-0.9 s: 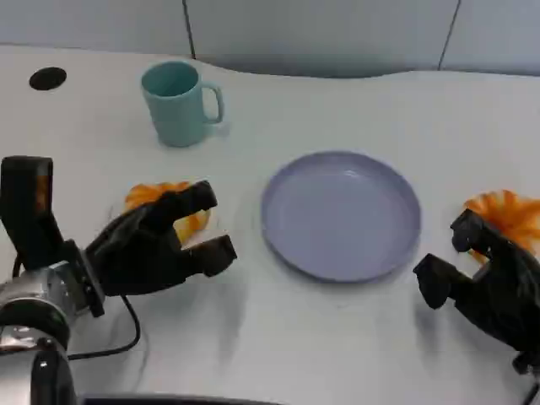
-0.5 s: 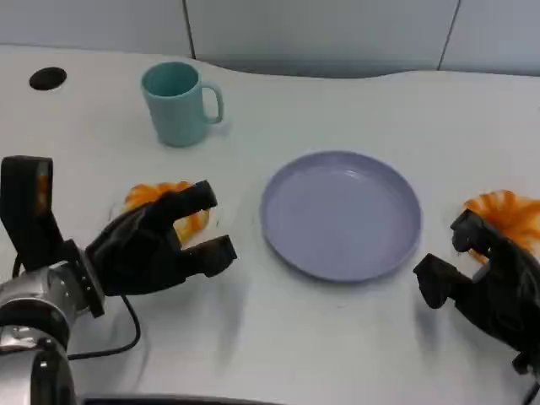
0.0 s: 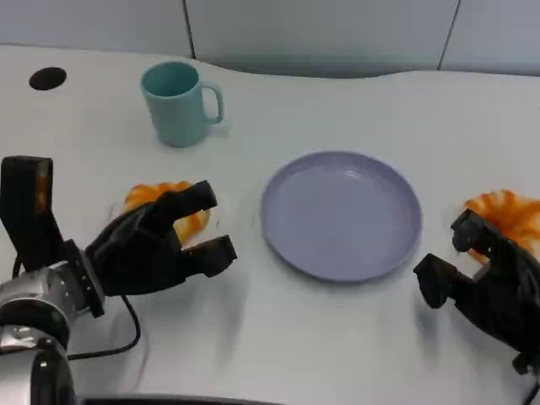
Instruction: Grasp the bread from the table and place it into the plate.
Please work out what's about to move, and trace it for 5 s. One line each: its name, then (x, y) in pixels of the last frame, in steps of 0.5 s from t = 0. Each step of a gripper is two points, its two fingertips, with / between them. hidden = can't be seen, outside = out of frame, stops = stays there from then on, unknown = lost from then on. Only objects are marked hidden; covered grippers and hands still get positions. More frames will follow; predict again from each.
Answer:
orange striped bread bun: (167, 217) (167, 217) (167, 217) (167, 217) (166, 215) (157, 209) (157, 210) (157, 216) (158, 228) (195, 186) (258, 161)
left gripper: (171, 199)/(211, 202) (184, 201)/(215, 205) (190, 194)/(228, 169) (190, 226)/(235, 149) (186, 261)/(217, 161) (171, 272)/(192, 181) (176, 256)/(189, 170) (181, 245)/(191, 173) (185, 243)/(201, 195) (222, 198)/(227, 152) (285, 179)/(290, 126)

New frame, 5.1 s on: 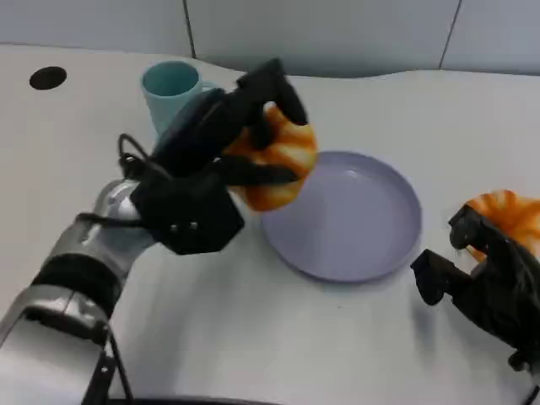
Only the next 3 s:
orange striped bread bun: (272, 158) (332, 148) (360, 225) (348, 239) stops
left gripper: (298, 176)/(304, 122) (357, 173)/(377, 116) (353, 187)/(385, 86) (229, 159)/(309, 44) (187, 165)/(281, 85) (144, 172)/(253, 125) (101, 178)/(225, 166)

